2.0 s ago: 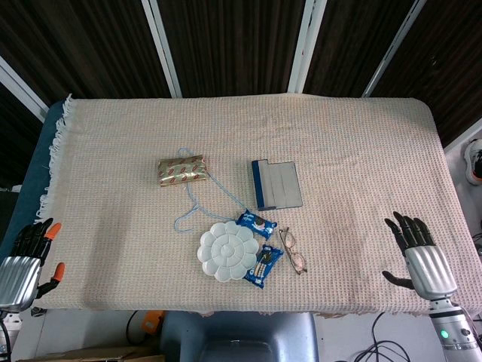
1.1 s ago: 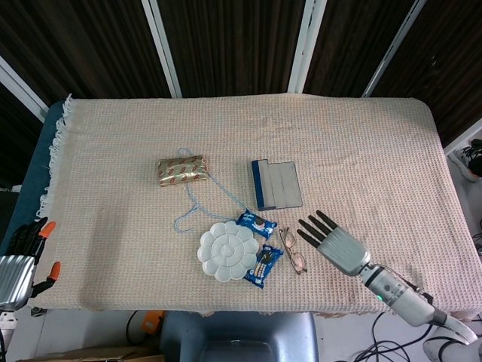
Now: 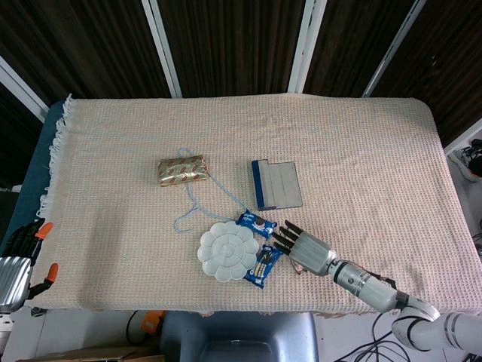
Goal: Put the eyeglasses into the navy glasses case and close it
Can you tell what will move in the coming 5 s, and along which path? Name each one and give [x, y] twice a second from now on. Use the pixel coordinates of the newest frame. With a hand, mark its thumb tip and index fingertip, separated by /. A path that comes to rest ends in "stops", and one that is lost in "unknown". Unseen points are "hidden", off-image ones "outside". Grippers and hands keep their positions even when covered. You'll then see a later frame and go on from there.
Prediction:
thin-framed eyeglasses: [293, 251] [300, 251] [316, 255] [324, 258] [329, 261] [330, 263] [330, 262] [329, 235] [322, 201] [311, 183] [288, 183]
right robot hand: [291, 255]/[274, 244] [298, 255]/[287, 245] [314, 257]/[308, 249] [321, 259]/[313, 251] [322, 260]/[314, 253] [322, 261]/[313, 253] [323, 259]/[315, 251] [322, 235]/[315, 228] [316, 201]/[307, 195] [304, 185]/[296, 179] [282, 184]/[272, 176]

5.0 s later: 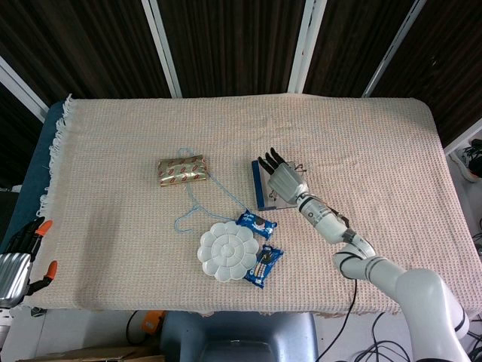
thin-framed eyeglasses: [288, 183] [281, 190] [280, 197] [279, 202] [282, 202] [278, 201] [276, 200] [277, 199] [277, 199] [274, 198] [271, 196]
right robot hand: [282, 184]/[272, 176] [276, 191]/[262, 182] [272, 197]/[258, 189] [269, 202]/[256, 194] [274, 202]/[262, 194] [272, 200]/[258, 190] [271, 198]/[256, 186] [280, 197]/[267, 177] [282, 196]/[268, 170] [276, 196]/[261, 173] [273, 193]/[257, 172]

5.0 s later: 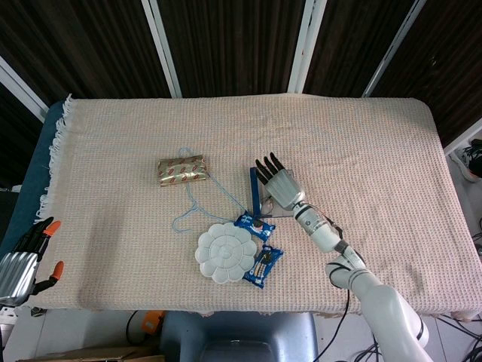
thin-framed eyeglasses: [271, 196] [268, 195] [267, 195] [266, 195] [266, 195] [266, 195] [266, 195] [271, 196] [280, 197] [282, 202] [283, 204]
navy glasses case: [274, 192] [274, 192] [274, 192] [274, 192] [274, 192] [274, 192] [274, 192] [279, 195] [288, 206] [289, 211] [289, 213]
left robot hand: [62, 262]/[59, 222] [56, 261]/[53, 221] [54, 261]/[49, 220] [53, 261]/[48, 221] [53, 262]/[48, 221] [54, 262]/[50, 221] [54, 261]/[50, 220] [58, 262]/[56, 222] [60, 263]/[58, 222] stops
right robot hand: [273, 193]/[257, 172] [267, 190]/[247, 166] [261, 189]/[237, 165] [255, 188]/[228, 165] [255, 186]/[229, 165] [257, 184]/[238, 168] [253, 186]/[236, 175] [261, 182]/[247, 173] [281, 187]/[271, 175] [291, 194]/[279, 171] [303, 224]/[290, 195]

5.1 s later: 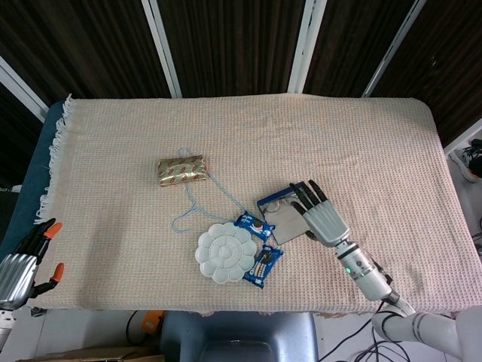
thin-framed eyeglasses: [283, 204] [283, 204] [283, 204] [283, 202] [280, 200] [278, 196] [273, 191] [270, 188] [271, 188] [276, 195] [289, 217]
navy glasses case: [289, 213] [289, 213] [289, 213] [289, 211] [287, 209] [284, 205] [278, 199] [275, 194] [274, 192] [279, 198] [292, 220]
blue Oreo cookie packet: [255, 226] [255, 226] [255, 226] [255, 226] [255, 226] [255, 226] [253, 224] [248, 219] stops
left robot hand: [62, 265]/[60, 224] [61, 265]/[59, 224] [60, 264]/[59, 223] [60, 263]/[58, 222] [59, 262]/[56, 222] [57, 262]/[54, 222] stops
right robot hand: [307, 233]/[292, 203] [309, 240]/[298, 216] [306, 238]/[297, 217] [305, 233]/[297, 214] [303, 229]/[296, 213] [300, 225]/[293, 208] [296, 216]/[290, 202] [292, 210]/[287, 197] [291, 206]/[285, 193] [295, 210]/[291, 200] [308, 233]/[304, 223]

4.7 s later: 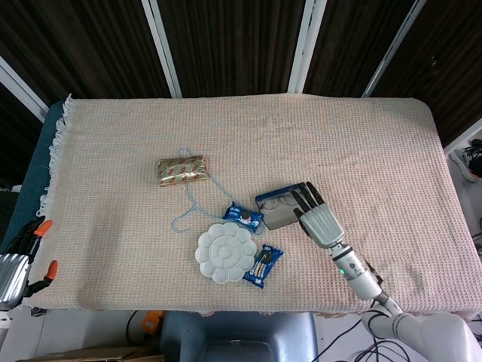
thin-framed eyeglasses: [281, 202] [294, 227] [296, 229] hidden hidden hidden hidden hidden hidden hidden hidden
navy glasses case: [285, 206] [297, 230] [298, 230] [298, 227] [298, 225] [298, 225] [298, 225] [298, 225] [300, 227] [298, 223] [297, 222]
right robot hand: [299, 219]/[294, 210] [313, 242]/[310, 232] [313, 237]/[311, 225] [310, 225]/[308, 210] [306, 216]/[304, 201] [307, 222]/[297, 195] [310, 233]/[292, 197] [310, 238]/[293, 208] [308, 237]/[293, 209] [308, 235]/[288, 199] [328, 236]/[313, 192]

